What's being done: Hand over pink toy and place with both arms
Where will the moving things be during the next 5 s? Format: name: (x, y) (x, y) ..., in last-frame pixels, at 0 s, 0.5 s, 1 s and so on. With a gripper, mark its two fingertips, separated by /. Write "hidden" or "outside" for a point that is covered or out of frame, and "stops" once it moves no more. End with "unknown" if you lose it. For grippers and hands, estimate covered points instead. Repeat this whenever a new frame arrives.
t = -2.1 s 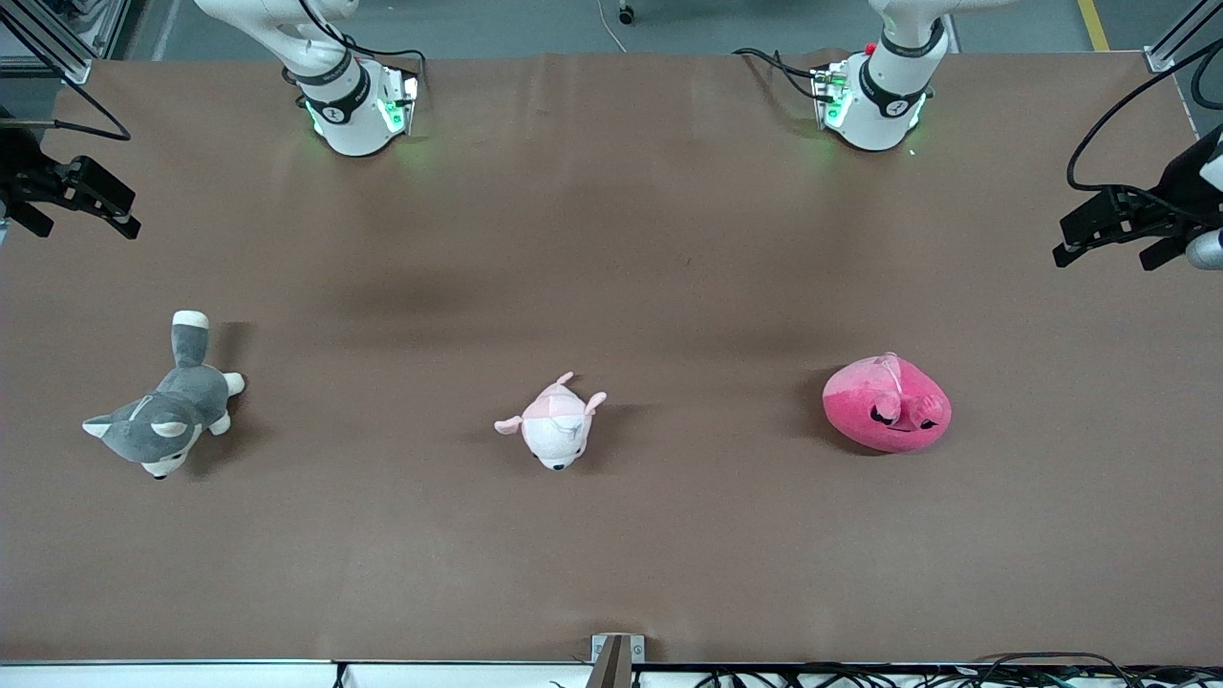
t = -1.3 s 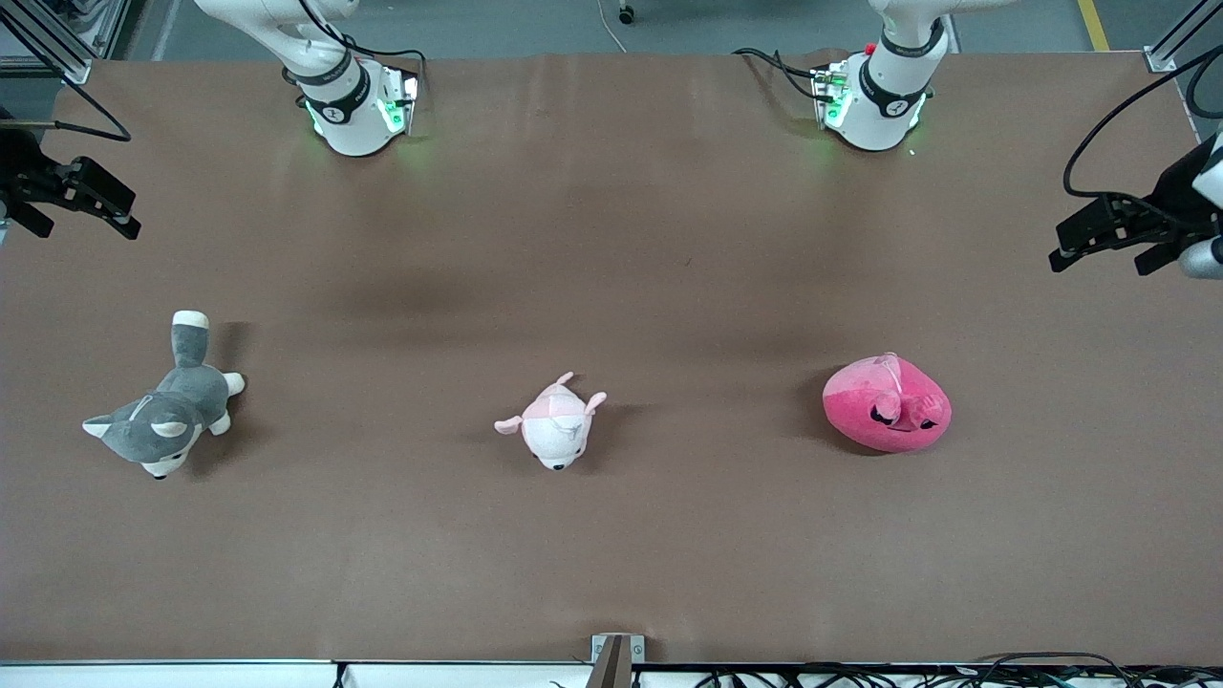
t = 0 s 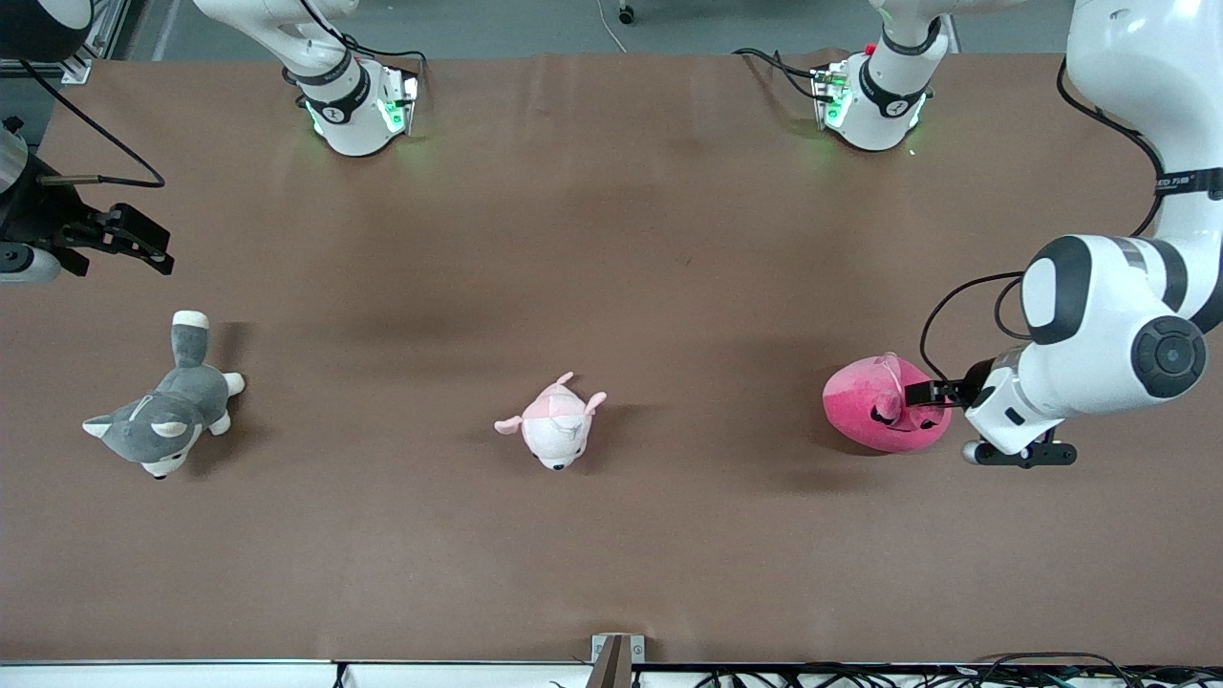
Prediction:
round bright pink plush toy: (887, 403) (887, 404) (883, 411) (819, 426) (710, 385) (601, 344) (520, 315) stops
robot's left gripper: (910, 399)/(967, 399) (907, 414)/(948, 414) (920, 419)/(929, 418) (851, 421)/(860, 419) (707, 369)/(716, 366) (554, 290)/(564, 289) (524, 288)/(534, 287) stops
robot's right gripper: (88, 268)/(167, 267) (110, 275)/(185, 273) (116, 279)/(190, 276) (135, 278)/(203, 275) (184, 275)/(233, 269) (252, 255)/(285, 249) (361, 227)/(398, 221) (408, 247)/(446, 239) (438, 268)/(477, 260) (447, 275)/(489, 266) (449, 285)/(491, 277)

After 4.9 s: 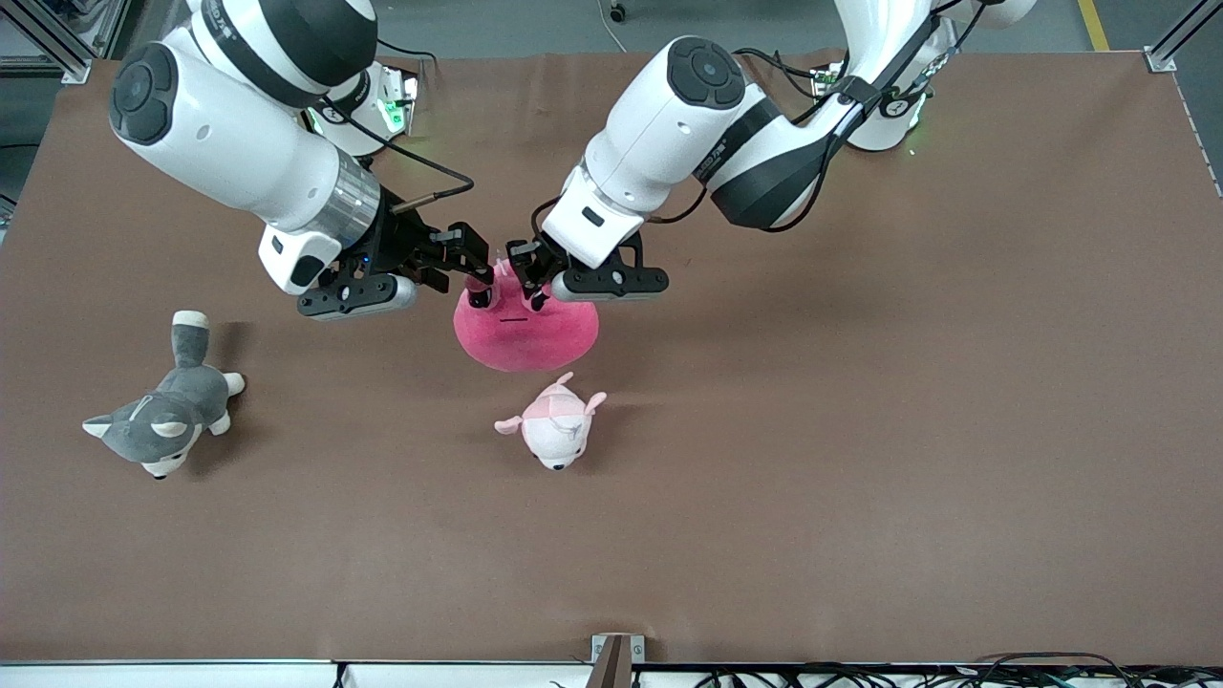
round bright pink plush toy: (526, 319) (526, 319) (526, 319) (528, 319) (516, 318) (494, 316) (440, 343) (379, 378) (363, 398) (371, 406) (365, 407)
robot's left gripper: (527, 290)/(534, 290) (527, 290)/(534, 290) (526, 290)/(534, 290) (526, 290)/(534, 290) (526, 290)/(534, 290) (511, 291)/(561, 293) (583, 268)/(656, 273) (782, 229)/(864, 233) (955, 265)/(1034, 271) (995, 253)/(1077, 258) (991, 241)/(1075, 246)
robot's right gripper: (449, 285)/(491, 277) (451, 287)/(492, 279) (452, 287)/(494, 280) (467, 287)/(497, 282) (480, 282)/(486, 281) (476, 281)/(481, 280) (347, 324)/(352, 323) (285, 352)/(290, 352) (302, 392)/(306, 391) (318, 395)/(322, 394) (318, 397)/(321, 397)

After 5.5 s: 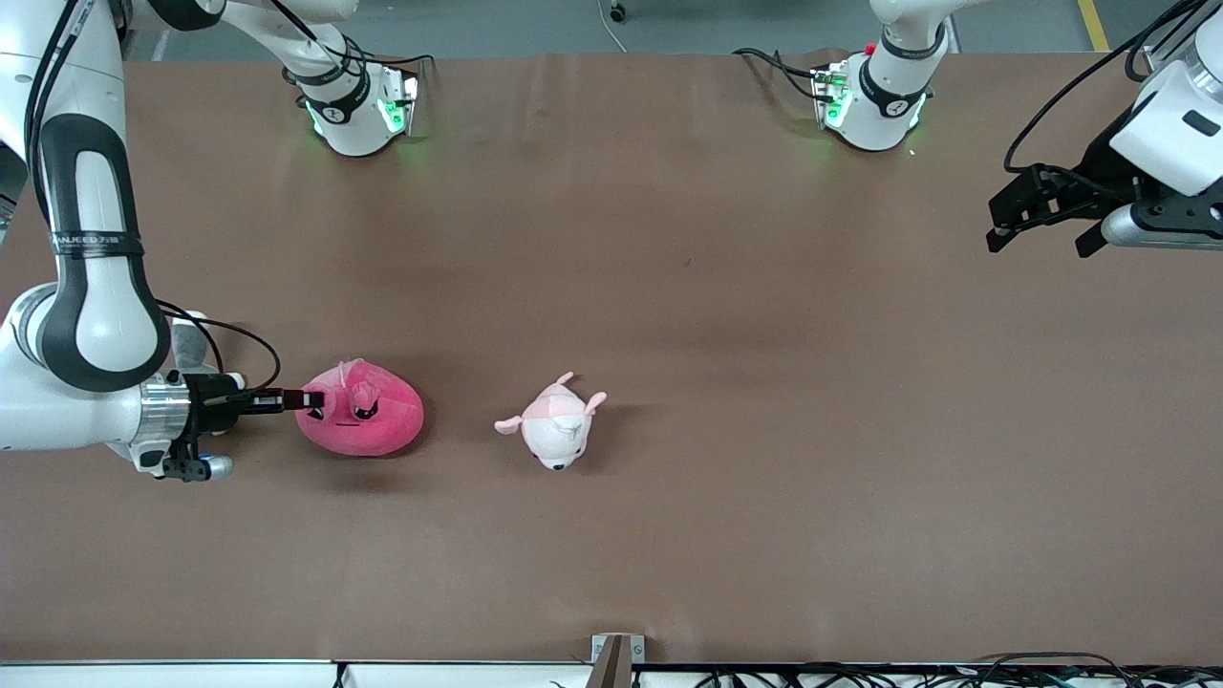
robot's left gripper: (992, 246)/(1075, 251) (993, 247)/(1075, 251) (1033, 258)/(1115, 257) stops
robot's right gripper: (317, 398)/(321, 398) (273, 401)/(303, 404) (142, 359)/(204, 363) (75, 353)/(149, 358) (30, 315)/(109, 320) (30, 292)/(107, 296) (53, 271)/(129, 274) (59, 256)/(135, 258) (57, 256)/(133, 258) (48, 254)/(126, 257) (49, 249)/(127, 252)

